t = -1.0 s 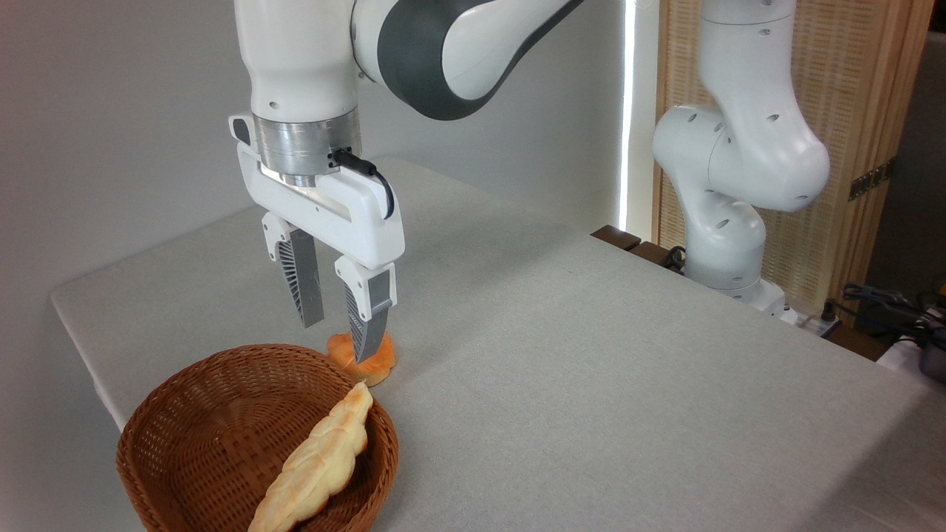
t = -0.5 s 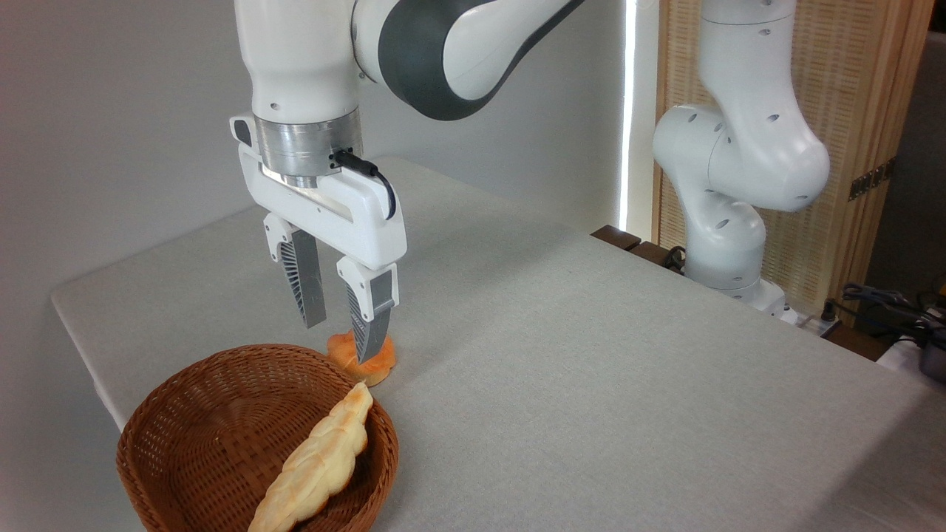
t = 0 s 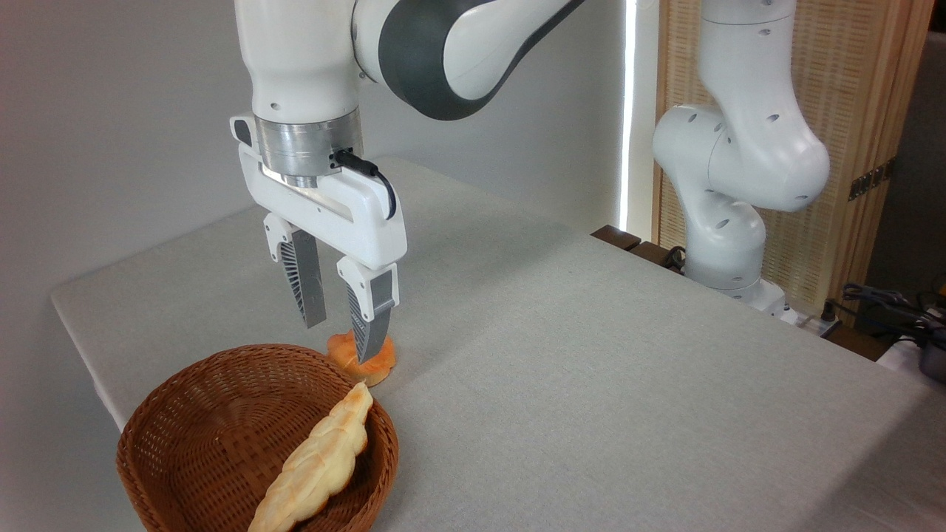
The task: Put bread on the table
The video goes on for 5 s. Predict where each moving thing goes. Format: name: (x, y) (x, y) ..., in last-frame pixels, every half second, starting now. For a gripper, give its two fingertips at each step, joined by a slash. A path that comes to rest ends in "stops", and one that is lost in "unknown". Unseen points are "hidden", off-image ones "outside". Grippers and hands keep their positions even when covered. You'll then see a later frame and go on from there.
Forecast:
long braided bread: (313, 465) (313, 465) (313, 465) (313, 465) (313, 465) (313, 465) (311, 467) (300, 462) (278, 450) (282, 424) (389, 340)
robot gripper: (316, 325)/(370, 359) (316, 325)/(370, 359) (311, 329)/(365, 364) (303, 335)/(358, 373) (298, 353)/(355, 393) (312, 420)/(372, 458) (304, 430)/(361, 470) (298, 423)/(351, 460) (287, 408)/(329, 438) (297, 380)/(331, 404) (391, 301)/(428, 320)

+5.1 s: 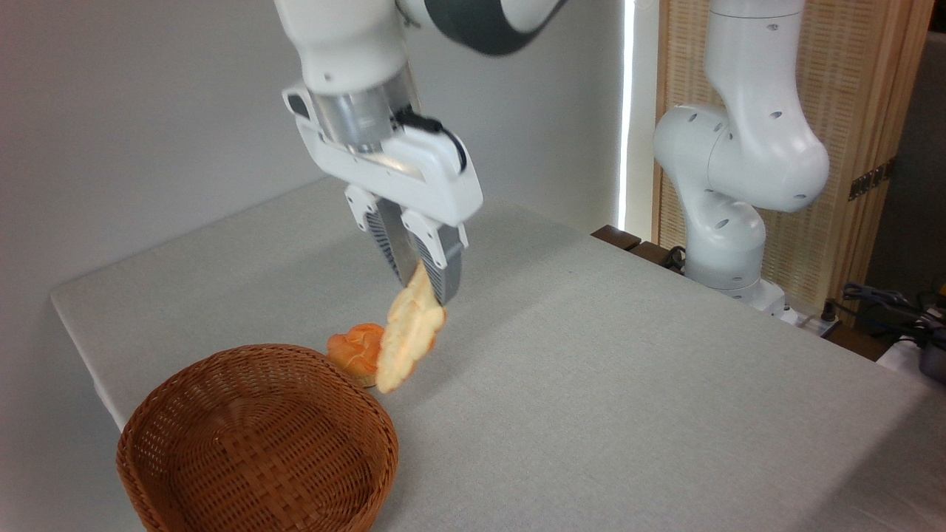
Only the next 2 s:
long braided bread: (411, 324) (411, 338) (395, 341) (496, 355) (531, 361)
robot gripper: (409, 285)/(448, 303) (405, 301)/(443, 321) (383, 301)/(424, 327) (365, 299)/(414, 332) (343, 307)/(393, 342)

